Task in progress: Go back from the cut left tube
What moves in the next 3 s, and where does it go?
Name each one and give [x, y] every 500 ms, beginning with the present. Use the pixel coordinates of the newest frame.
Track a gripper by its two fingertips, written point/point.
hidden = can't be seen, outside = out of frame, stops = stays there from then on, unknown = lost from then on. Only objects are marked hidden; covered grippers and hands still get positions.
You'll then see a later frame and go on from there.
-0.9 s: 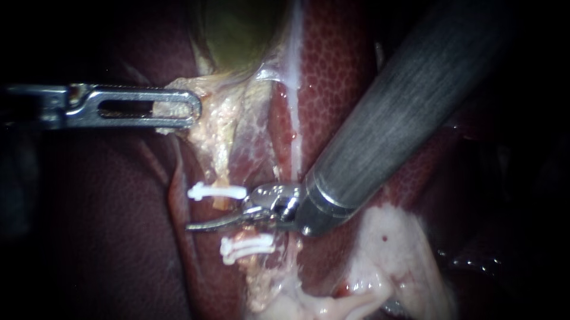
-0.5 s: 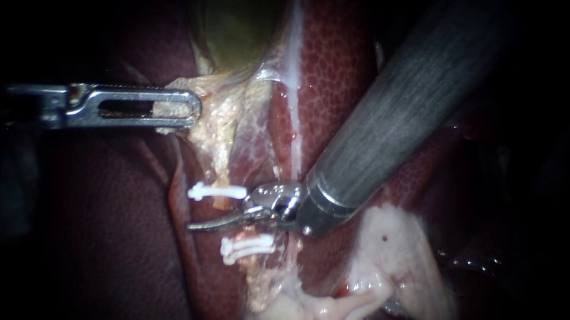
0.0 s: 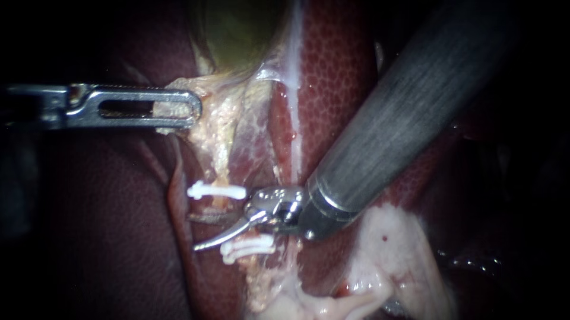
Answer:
green gallbladder with clipped duct: [228, 78] [228, 78] [228, 78] [230, 78] [240, 79] [248, 79] [251, 79]
left gripper: [200, 107]/[198, 113] [200, 107]/[198, 113] [201, 106]/[198, 112] [206, 106]/[204, 113] [236, 117]/[234, 124] [262, 126]/[259, 132] [270, 128]/[267, 134]
right gripper (scissors): [190, 217]/[194, 249] [236, 224]/[250, 259] [305, 182]/[321, 225] [337, 154]/[351, 203] stops

